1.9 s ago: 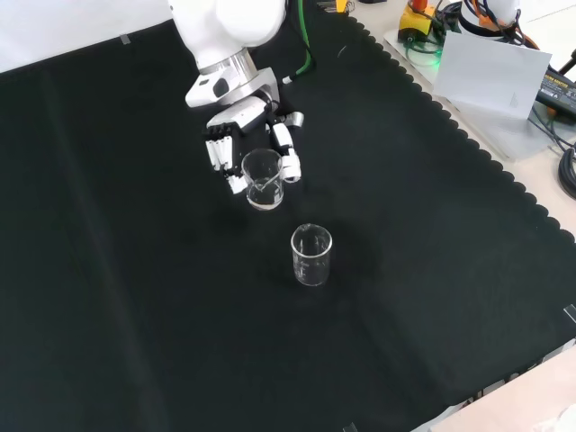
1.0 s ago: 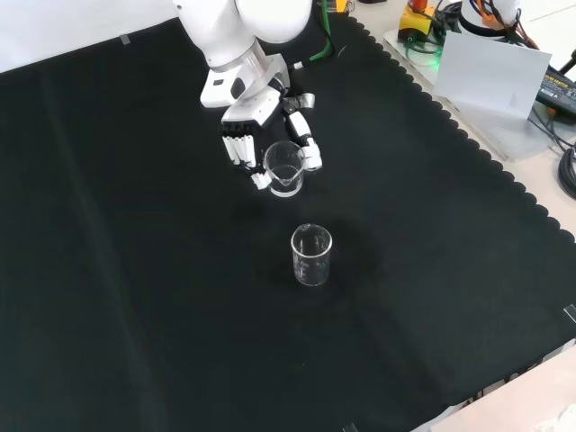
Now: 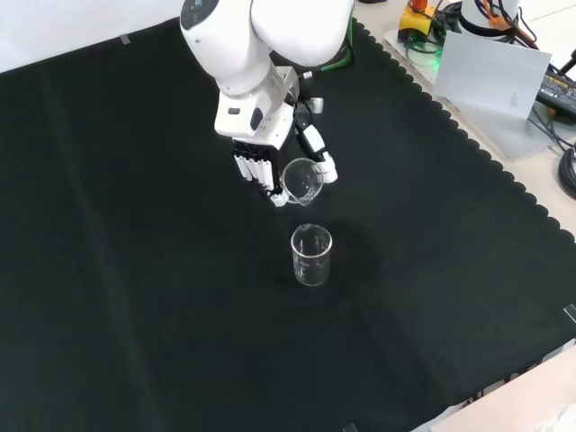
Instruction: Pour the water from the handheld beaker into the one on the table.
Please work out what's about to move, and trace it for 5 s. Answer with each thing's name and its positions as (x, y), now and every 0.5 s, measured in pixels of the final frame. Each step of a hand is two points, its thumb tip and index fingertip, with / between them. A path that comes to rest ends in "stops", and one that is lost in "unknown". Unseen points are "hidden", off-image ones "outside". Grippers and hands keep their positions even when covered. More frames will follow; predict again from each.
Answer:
clear glass beaker: (301, 181) (306, 191) (302, 193) (301, 195) (299, 196) (298, 197) (301, 197) (305, 199) (307, 201) stops
white five-fingered robot hand: (328, 178)/(283, 201) (331, 188)/(286, 211) (327, 191)/(283, 212) (325, 192)/(281, 213) (324, 194)/(280, 214) (323, 194)/(278, 214) (325, 195)/(281, 215) (329, 197)/(284, 217) (331, 198)/(285, 219) stops

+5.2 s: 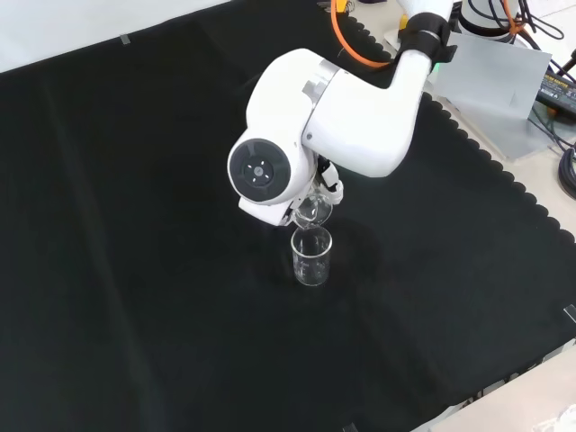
clear glass beaker: (311, 202) (312, 202) (313, 203) (314, 203) (315, 201) (317, 199) (318, 197) (320, 198) stops
white five-fingered robot hand: (334, 199)/(288, 220) (336, 199)/(290, 220) (337, 200)/(291, 221) (337, 200)/(292, 221) (338, 199)/(293, 219) (340, 196)/(294, 217) (342, 195)/(296, 215) stops

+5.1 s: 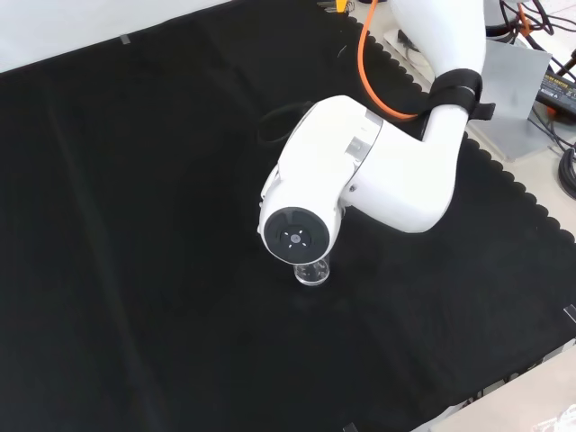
clear glass beaker: (322, 201) (322, 201) (322, 201) (322, 201) (322, 200) (321, 200) (321, 198) (321, 196) (321, 193) (317, 190) (307, 184)
white five-fingered robot hand: (345, 199)/(300, 218) (345, 199)/(300, 218) (345, 199)/(300, 218) (345, 199)/(300, 218) (345, 198)/(300, 217) (344, 198)/(299, 217) (344, 196)/(299, 215) (344, 194)/(299, 213) (345, 192)/(299, 212) (340, 187)/(293, 208) (330, 182)/(283, 201)

